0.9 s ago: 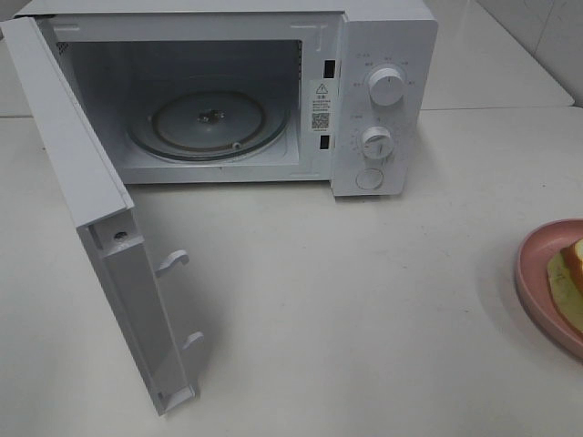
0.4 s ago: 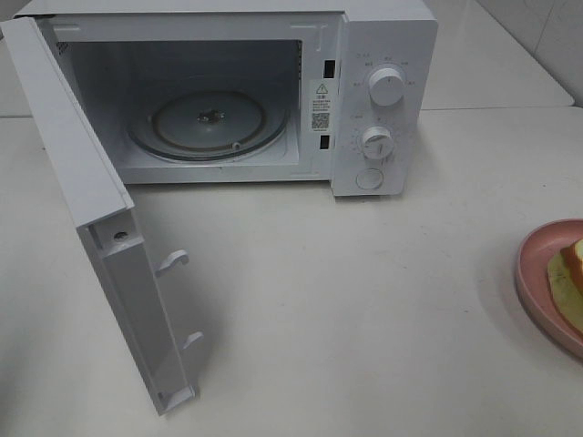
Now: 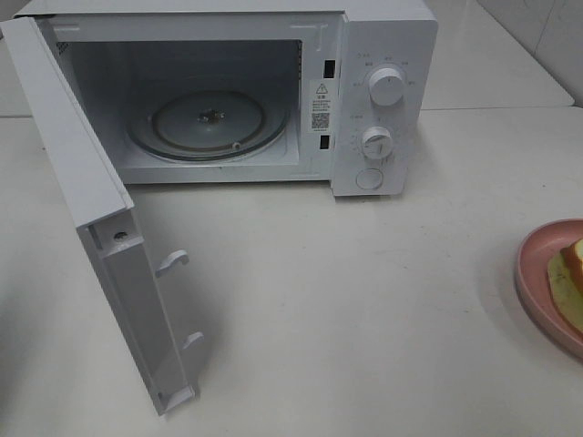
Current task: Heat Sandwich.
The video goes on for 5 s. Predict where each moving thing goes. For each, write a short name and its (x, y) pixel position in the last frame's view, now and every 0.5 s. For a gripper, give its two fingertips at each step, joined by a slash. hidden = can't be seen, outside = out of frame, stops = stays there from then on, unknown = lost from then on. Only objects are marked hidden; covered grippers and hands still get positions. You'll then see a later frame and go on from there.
white microwave door: (97, 197) (97, 197) (97, 197) (97, 197) (150, 158) (184, 127) (186, 115) (186, 112) stops
black robot gripper: outside outside outside (40, 147)/(52, 208) (109, 128)/(132, 186) (176, 106)/(208, 159) (238, 89)/(276, 135) (275, 86)/(318, 130) (284, 86)/(328, 127) (293, 85)/(338, 124) (278, 105)/(321, 140)

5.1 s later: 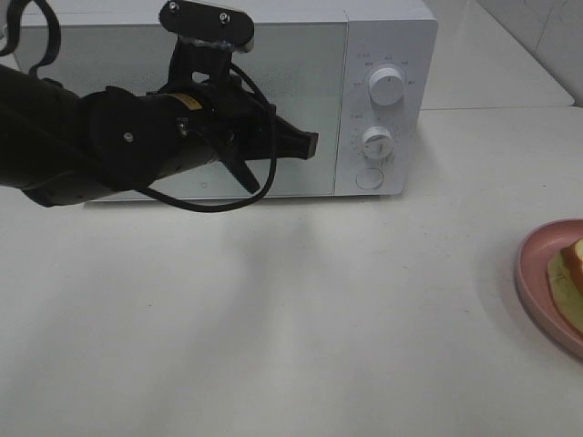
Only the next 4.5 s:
black robot gripper: (274, 110)/(316, 145) (316, 173)/(328, 202) outside outside outside outside outside outside outside outside

